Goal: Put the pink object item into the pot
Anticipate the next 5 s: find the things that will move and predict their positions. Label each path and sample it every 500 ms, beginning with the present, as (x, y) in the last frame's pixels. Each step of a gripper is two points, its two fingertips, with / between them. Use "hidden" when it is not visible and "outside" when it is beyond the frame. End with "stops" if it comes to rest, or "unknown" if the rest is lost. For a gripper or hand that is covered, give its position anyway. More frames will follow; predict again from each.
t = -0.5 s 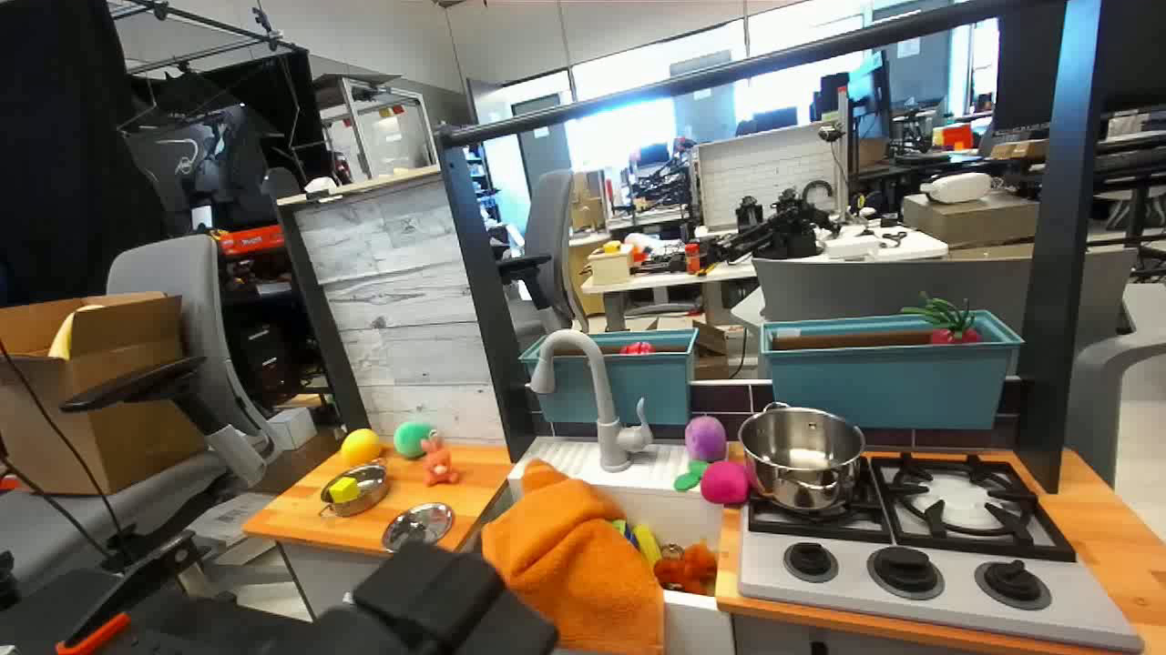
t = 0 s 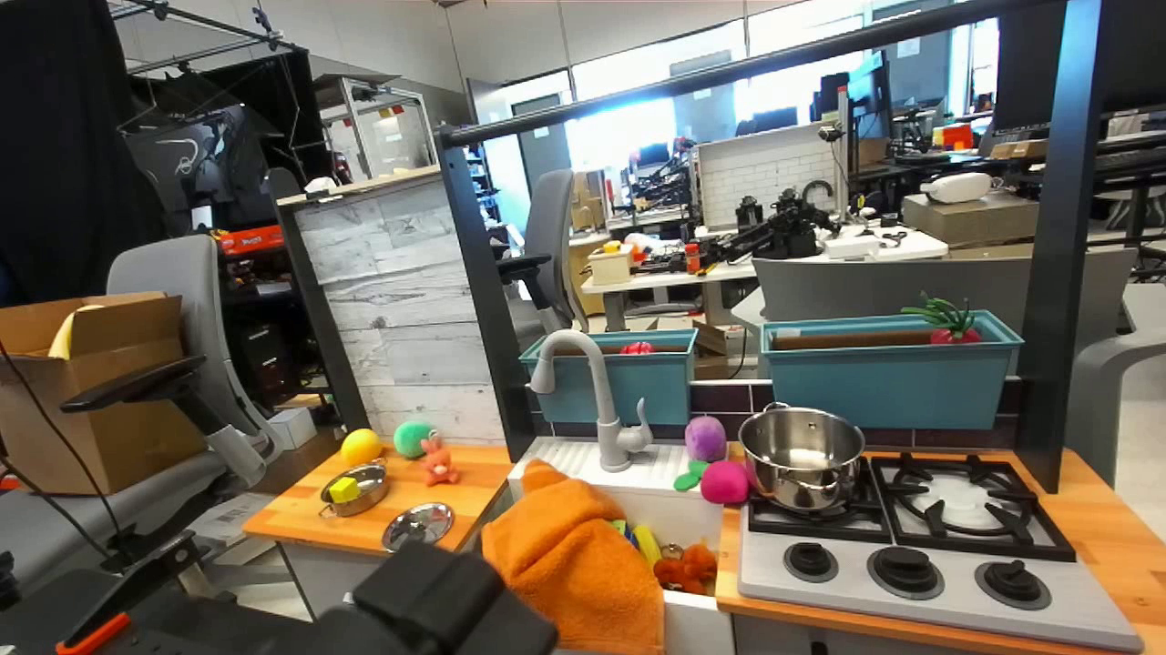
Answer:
gripper: outside outside (347, 149)/(214, 178) (307, 258)/(187, 271) (325, 315)/(239, 314) (388, 339)/(322, 340) (444, 366)/(387, 370) (445, 408)/(393, 411) (454, 432)/(405, 433) (462, 444)/(416, 444) (460, 461)/(415, 461)

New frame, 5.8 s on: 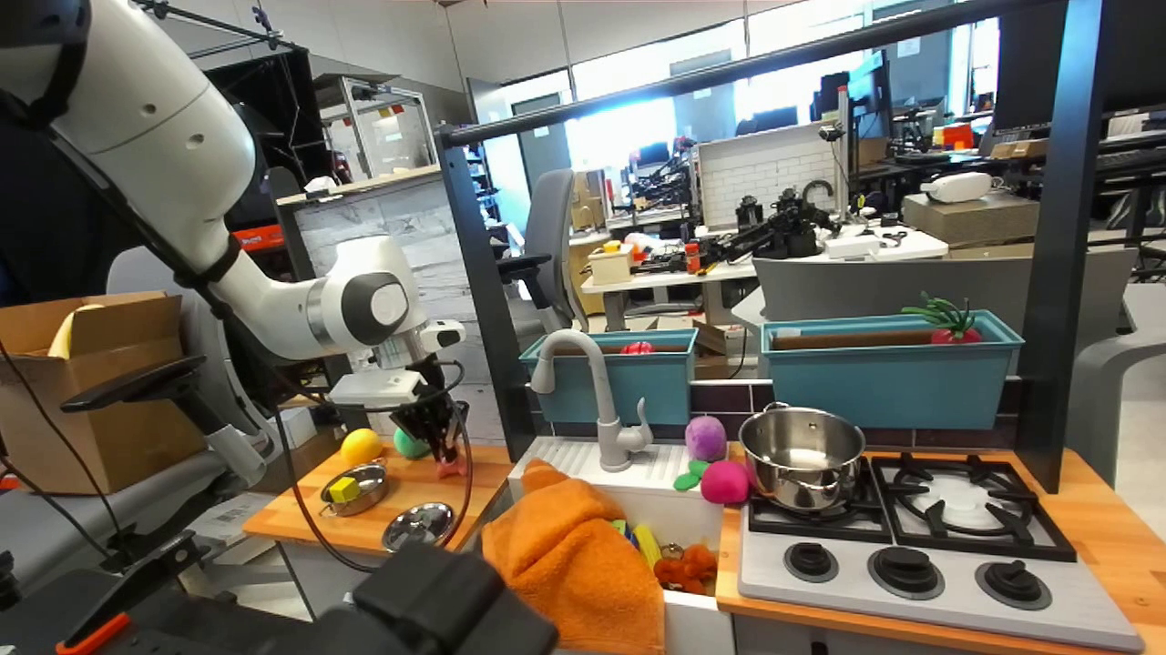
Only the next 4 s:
pink plush bunny: (448, 457) (482, 460) (543, 412) (605, 352) (669, 332) (733, 322) (793, 324) (807, 384) (805, 466)
gripper: (453, 458)/(444, 458) (478, 459)/(472, 459) (539, 409)/(533, 409) (605, 345)/(598, 344) (671, 324)/(664, 321) (736, 317)/(730, 314) (790, 315)/(785, 313) (807, 317)/(786, 305) (810, 308)/(774, 289)

